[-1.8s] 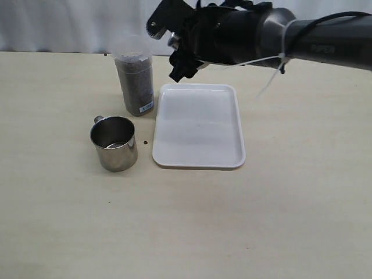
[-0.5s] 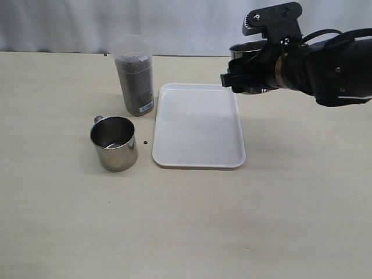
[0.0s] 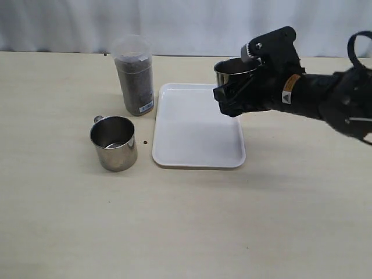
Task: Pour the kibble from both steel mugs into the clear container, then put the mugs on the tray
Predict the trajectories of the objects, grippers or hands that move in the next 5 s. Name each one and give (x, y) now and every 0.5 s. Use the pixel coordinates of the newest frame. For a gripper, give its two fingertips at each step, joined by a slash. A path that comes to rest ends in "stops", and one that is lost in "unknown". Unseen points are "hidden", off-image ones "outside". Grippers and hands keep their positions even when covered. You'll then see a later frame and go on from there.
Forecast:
steel mug: (234, 83) (228, 96) (217, 93) (214, 94) (211, 96) (213, 96) (215, 95) stops
robot's right gripper: (221, 93)/(248, 81) (210, 104)/(234, 96) (201, 96)/(224, 89) (196, 99)/(218, 92) (195, 99)/(217, 92) (195, 101)/(220, 94) (201, 99)/(227, 98) (204, 91)/(230, 89) (219, 104)/(248, 102) (275, 108)/(309, 102) (362, 139)/(371, 139)

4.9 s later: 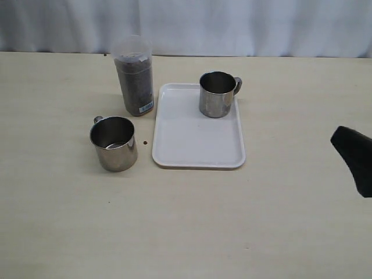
robot's left gripper: outside outside outside outside outside outside outside outside outside outside (66, 166)/(68, 168)
robot's right gripper: (343, 137)/outside outside outside outside outside outside stops

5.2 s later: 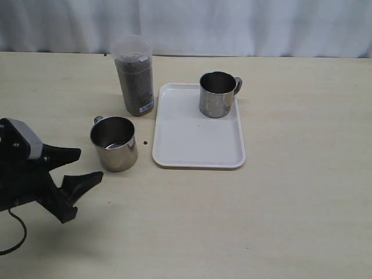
steel mug: (114, 143) (114, 143) (116, 138) (117, 135) (116, 134) (116, 133) (117, 132) (117, 131) (117, 130) (127, 112) (167, 120)
robot's left gripper: (83, 158)/(98, 175) (87, 141)/(107, 164) (97, 133)/(117, 155) (104, 125)/(123, 147) (105, 122)/(124, 142) (105, 118)/(124, 138) (114, 118)/(132, 140) (114, 115)/(133, 136) (115, 114)/(132, 133) (126, 95)/(139, 119) (168, 102)/(181, 127)

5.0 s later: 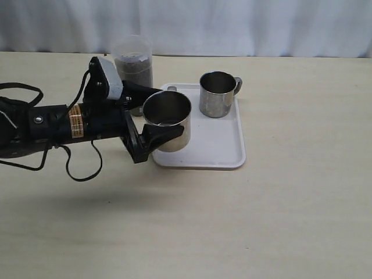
steel mug: (167, 120) (182, 112) (184, 113) (185, 116) (183, 119) (182, 119) (181, 120) (182, 121) (183, 124) stops
robot's left gripper: (168, 102)/(181, 127) (181, 98)/(194, 121) (185, 97)/(197, 119) (184, 104)/(196, 125) (181, 103)/(194, 123) (180, 104)/(193, 124) (179, 103)/(194, 125) (181, 108)/(195, 131) (186, 102)/(199, 127) (190, 81)/(203, 105) (193, 80)/(193, 80)

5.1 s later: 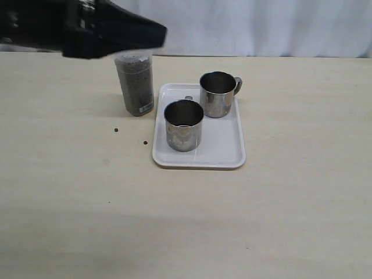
robot's left gripper: (160, 39)/(160, 39) outside outside outside outside outside outside outside stops

